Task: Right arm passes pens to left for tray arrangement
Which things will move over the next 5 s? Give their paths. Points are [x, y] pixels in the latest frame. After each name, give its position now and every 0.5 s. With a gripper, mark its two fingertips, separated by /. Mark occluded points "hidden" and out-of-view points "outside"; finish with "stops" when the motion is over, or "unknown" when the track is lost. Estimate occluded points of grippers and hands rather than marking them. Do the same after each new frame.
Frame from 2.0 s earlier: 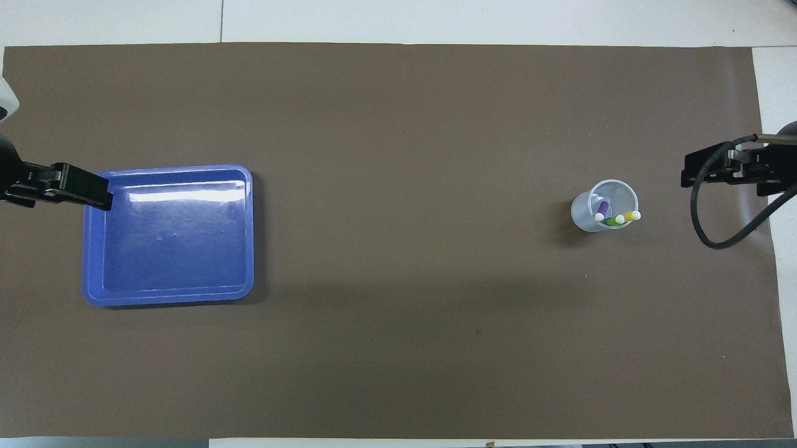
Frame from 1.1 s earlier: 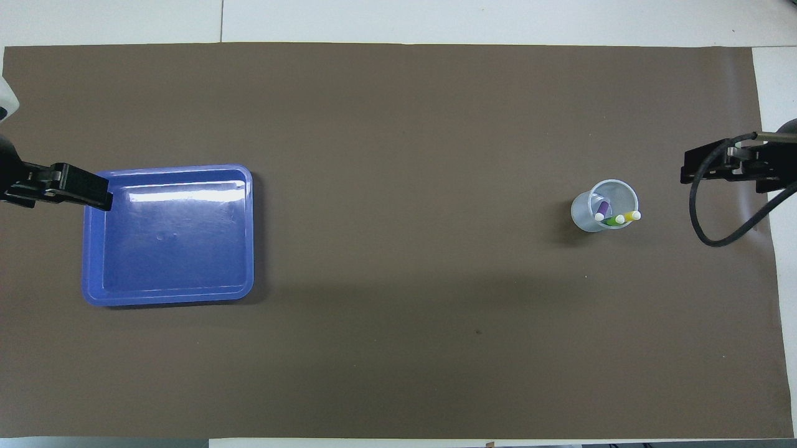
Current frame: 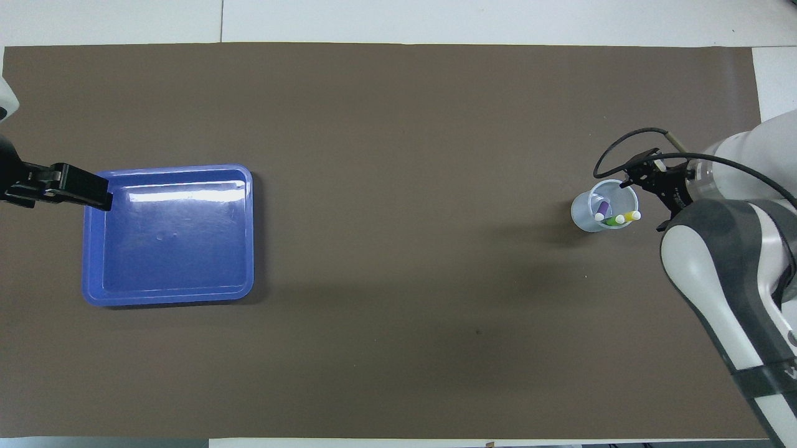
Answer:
yellow pen: [619, 217] [619, 217] [624, 211] [645, 194] [636, 197] [504, 190] [418, 199] [343, 196] [333, 199] stops
robot's left gripper: [102, 201]/[30, 199] [102, 201]/[30, 199] [102, 201]/[30, 199] [102, 201]/[30, 199] [102, 203]/[30, 200] [101, 216]/[28, 213] [160, 187]/[106, 229] [243, 129]/[232, 205] [276, 134]/[283, 206] [304, 159]/[309, 231] [314, 160]/[323, 229]
robot's right gripper: [660, 222]/[626, 183] [643, 233]/[616, 199] [632, 219]/[626, 211] [661, 193]/[655, 185] [656, 200]/[651, 190] [537, 192]/[534, 181] [432, 204]/[429, 192] [373, 201]/[370, 188] [360, 204]/[356, 191] stops

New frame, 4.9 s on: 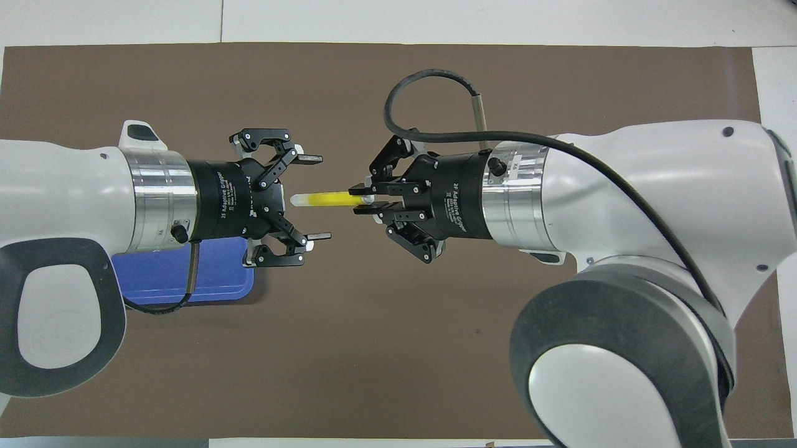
yellow pen: [333, 199] [333, 199] [333, 198] [332, 196] [326, 187] [279, 199] [225, 228] [203, 228] [192, 226] [198, 225] [202, 226]
robot's left gripper: [314, 160]/[323, 230] [321, 172]/[326, 216] [325, 183]/[327, 205] [325, 188]/[327, 202] [320, 180]/[322, 194] [276, 182]/[275, 195] [211, 210]/[204, 217] [189, 214]/[180, 216] [197, 211]/[188, 212] [203, 213]/[195, 215] [210, 213]/[188, 216]
robot's right gripper: [360, 204]/[356, 190] [360, 204]/[356, 190] [360, 204]/[356, 190] [361, 201]/[357, 187] [404, 209]/[386, 159] [507, 217]/[470, 164] [618, 229]/[569, 206] [637, 225]/[597, 211] [639, 223]/[602, 212] [631, 224]/[604, 216] [623, 212]/[615, 210]

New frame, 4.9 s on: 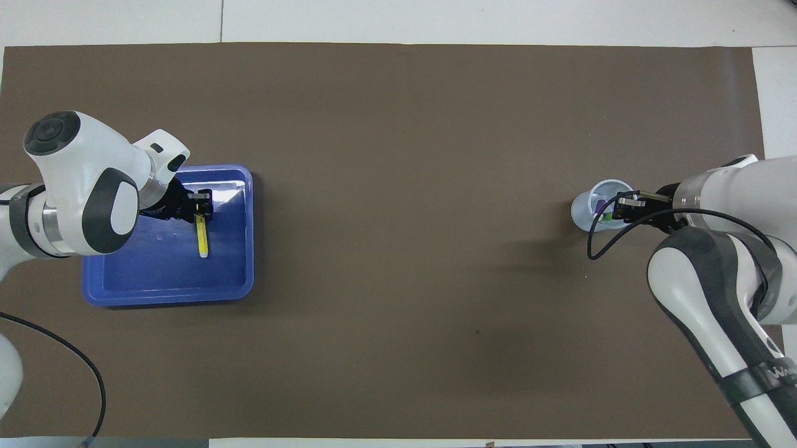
green pen: [606, 217] [628, 213] [636, 212] [477, 177] [418, 180] [382, 174] [371, 177] stops
robot's left gripper: [207, 214]/[192, 216] [214, 209]/[172, 216] [198, 198]/[153, 207] [198, 147]/[161, 189] [221, 113]/[210, 184] [309, 116]/[318, 188] [331, 127]/[348, 195] [357, 140]/[374, 207] [360, 145]/[374, 203] [367, 159]/[375, 193] [368, 168]/[371, 182]
robot's right gripper: [622, 217]/[613, 214] [653, 209]/[643, 206] [651, 204]/[643, 198] [516, 178]/[510, 167] [440, 183]/[434, 172] [408, 178]/[402, 166] [398, 180]/[392, 168] stops

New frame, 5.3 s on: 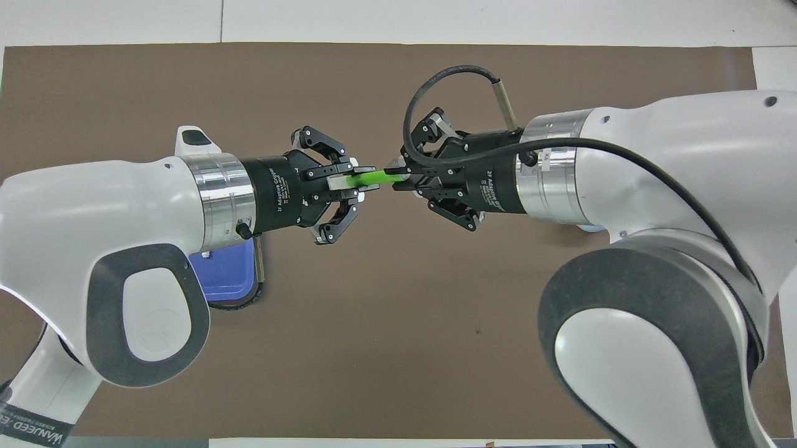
green pen: [369, 179] [361, 171] [322, 165] [235, 192] [166, 234] [154, 234] [161, 232] stops
purple pen: hidden hidden [601, 209] [601, 209] hidden hidden hidden [599, 200] [583, 200] [559, 200] [450, 189]
robot's left gripper: [368, 168]/[371, 182] [365, 165]/[368, 179] [312, 151]/[314, 164] [213, 186]/[209, 196] [163, 221]/[155, 224] [158, 222]/[149, 223] [160, 222]/[151, 224] [170, 218]/[134, 224] [170, 215]/[127, 224] [164, 183]/[122, 205] [195, 128]/[168, 181]
robot's right gripper: [397, 180]/[391, 168] [422, 193]/[395, 150] [520, 185]/[478, 147] [610, 197]/[557, 183] [626, 213]/[578, 209] [620, 214]/[579, 211] [614, 214]/[584, 212] [605, 212]/[595, 212] [637, 204]/[626, 203] [588, 212]/[577, 209] [477, 194]/[469, 187]

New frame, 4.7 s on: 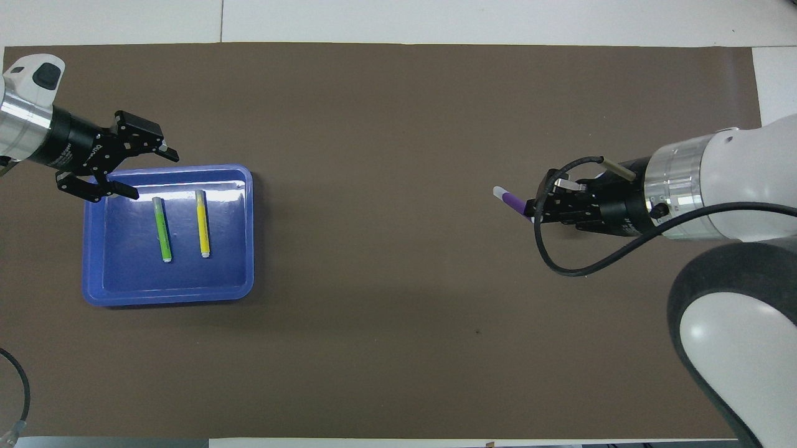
purple pen: [513, 202] [412, 182] [359, 189] [328, 189] [304, 189] [304, 189] [304, 189] [304, 189] [302, 190] stops
robot's left gripper: [172, 157]/[134, 191] [198, 114]/[180, 176] [221, 94]/[214, 169] [282, 113]/[274, 187] [304, 128]/[296, 201] [315, 144]/[307, 204] [314, 152]/[305, 208] [314, 166]/[308, 204] [307, 179]/[304, 194] stops
robot's right gripper: [543, 214]/[533, 209] [438, 191]/[430, 182] [369, 200]/[361, 189] [330, 195]/[322, 182] [320, 196]/[313, 184] [321, 196]/[313, 184] [320, 197]/[312, 184] [320, 197]/[312, 184] [321, 196]/[314, 183] [320, 197]/[313, 184] [364, 212]/[330, 167]

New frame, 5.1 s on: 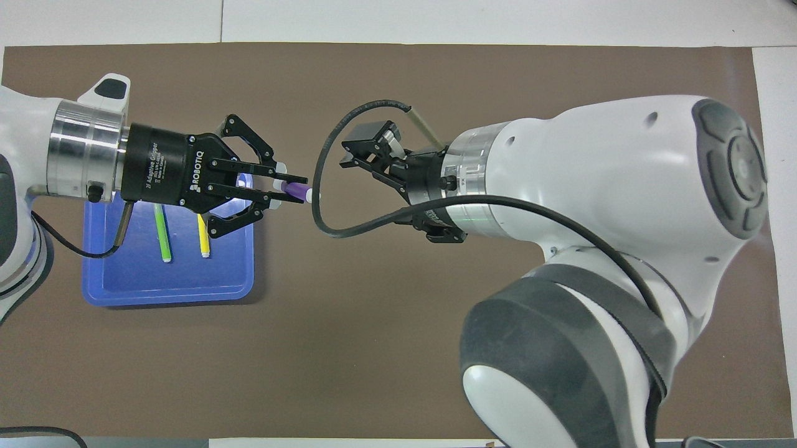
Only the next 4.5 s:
purple pen: [295, 190] [247, 211] [171, 235] [118, 236] [117, 239] [124, 242] [135, 243] stops
robot's left gripper: [302, 181]/[299, 195] [255, 192]/[250, 204] [154, 222]/[147, 227] [122, 222]/[113, 223] [127, 231]/[119, 232] [133, 236]/[124, 237] [143, 232]/[103, 237] [136, 223]/[95, 228] [151, 208]/[108, 210] [172, 205]/[125, 205]
robot's right gripper: [385, 212]/[343, 163] [504, 176]/[452, 145] [655, 152]/[596, 141] [756, 146]/[689, 139] [775, 170]/[704, 163] [769, 178]/[697, 173] stops

